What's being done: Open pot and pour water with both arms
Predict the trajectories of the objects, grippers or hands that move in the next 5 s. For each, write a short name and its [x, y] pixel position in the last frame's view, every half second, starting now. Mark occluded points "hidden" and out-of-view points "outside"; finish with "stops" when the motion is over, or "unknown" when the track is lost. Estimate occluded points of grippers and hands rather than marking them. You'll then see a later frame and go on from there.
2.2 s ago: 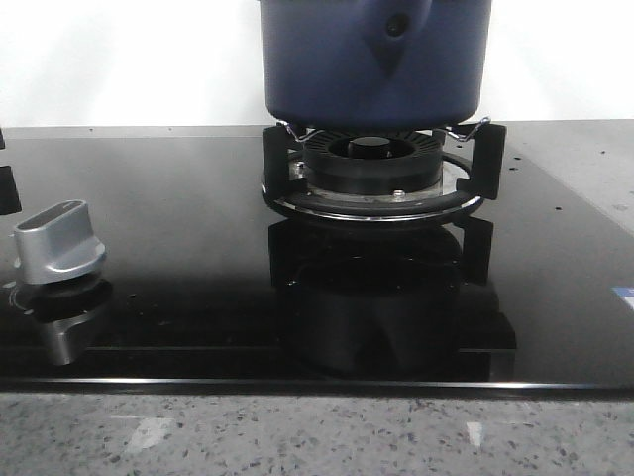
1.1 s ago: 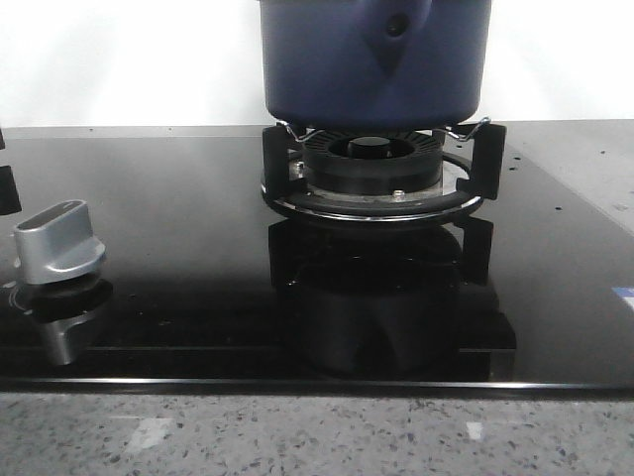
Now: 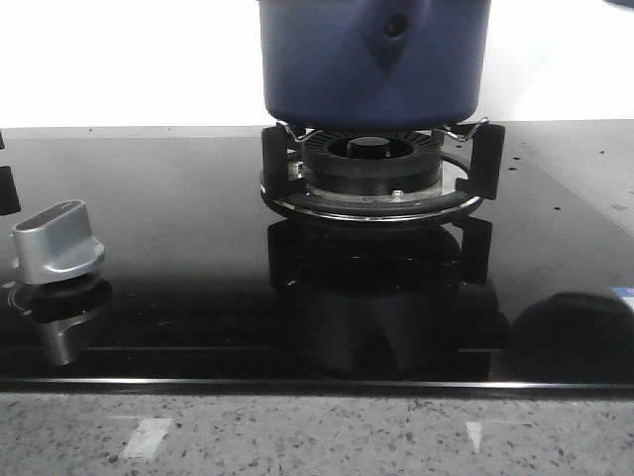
blue bowl: [622, 3] [627, 61] [632, 119] stops

